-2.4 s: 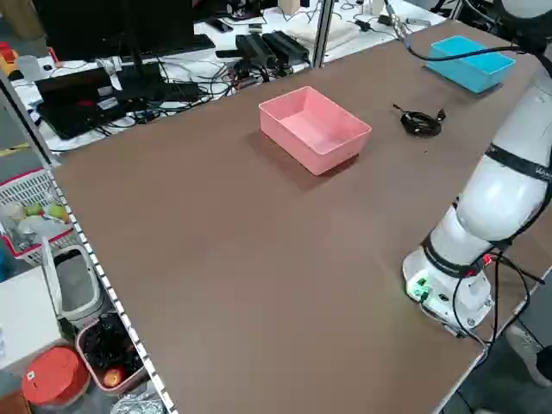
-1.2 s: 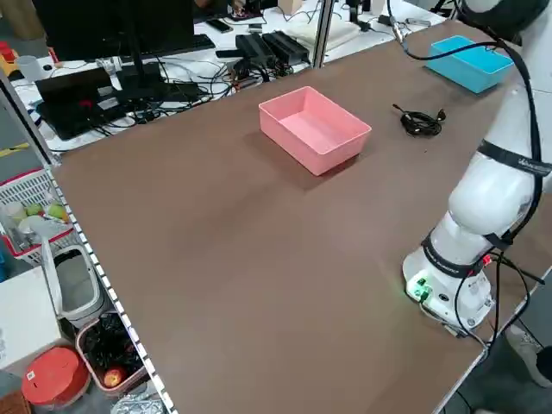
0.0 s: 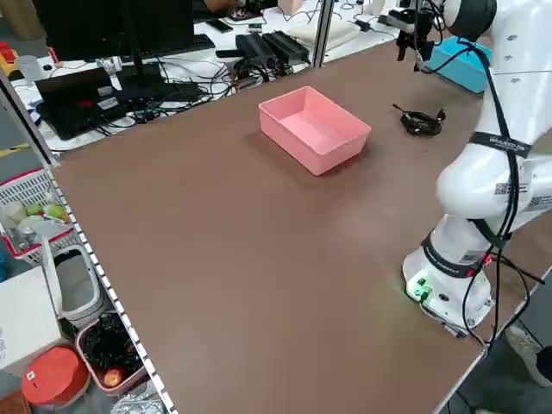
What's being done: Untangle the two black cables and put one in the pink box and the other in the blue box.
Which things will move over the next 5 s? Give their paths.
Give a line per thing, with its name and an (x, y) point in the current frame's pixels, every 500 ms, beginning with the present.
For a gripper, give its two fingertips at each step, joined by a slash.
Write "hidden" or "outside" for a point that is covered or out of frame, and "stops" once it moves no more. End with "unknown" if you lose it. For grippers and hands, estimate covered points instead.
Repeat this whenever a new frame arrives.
coiled black cable: (421, 122) (421, 122) (421, 122) (421, 122) (421, 122) (421, 123) (421, 124) (419, 124) (414, 117) (416, 96) (430, 75)
black robot gripper: (400, 60)/(417, 71) (400, 75)/(417, 86) (400, 90)/(418, 101) (398, 98)/(417, 109) (395, 105)/(416, 115) (396, 110)/(413, 118) (400, 112)/(411, 118) (403, 114)/(408, 117) (400, 105)/(405, 108) (401, 82)/(406, 86) (414, 62)/(419, 65)

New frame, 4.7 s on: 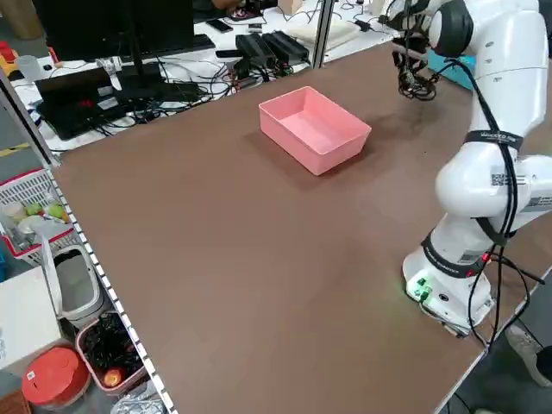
coiled black cable: (417, 87) (438, 67) (442, 60) (441, 59) (440, 59) (438, 60) (432, 62) (426, 64) (401, 75) (365, 92) (328, 110)
black robot gripper: (402, 73)/(407, 77) (421, 55)/(427, 57) (425, 49)/(430, 51) (424, 48)/(429, 51) (424, 48)/(429, 51) (421, 49)/(426, 51) (416, 50)/(421, 53) (410, 51)/(415, 54) (386, 62)/(391, 64) (349, 78)/(354, 79) (312, 94)/(317, 95)

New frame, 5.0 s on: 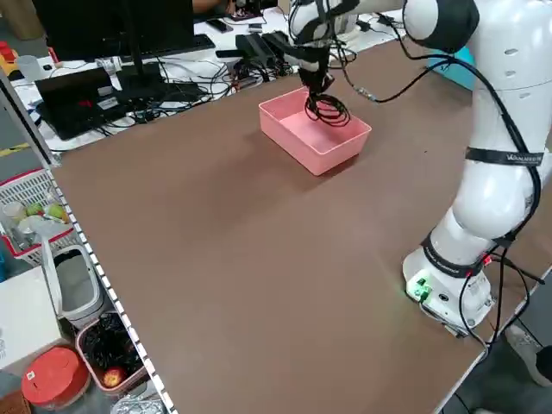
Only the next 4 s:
coiled black cable: (328, 110) (313, 129) (307, 133) stops
black robot gripper: (312, 94)/(317, 95) (306, 104)/(316, 108) (308, 79)/(323, 85) (313, 54)/(330, 60) (323, 29)/(337, 34) (333, 4)/(345, 9) (317, 10)/(333, 4) (318, 11)/(337, 4) (318, 11)/(341, 4)

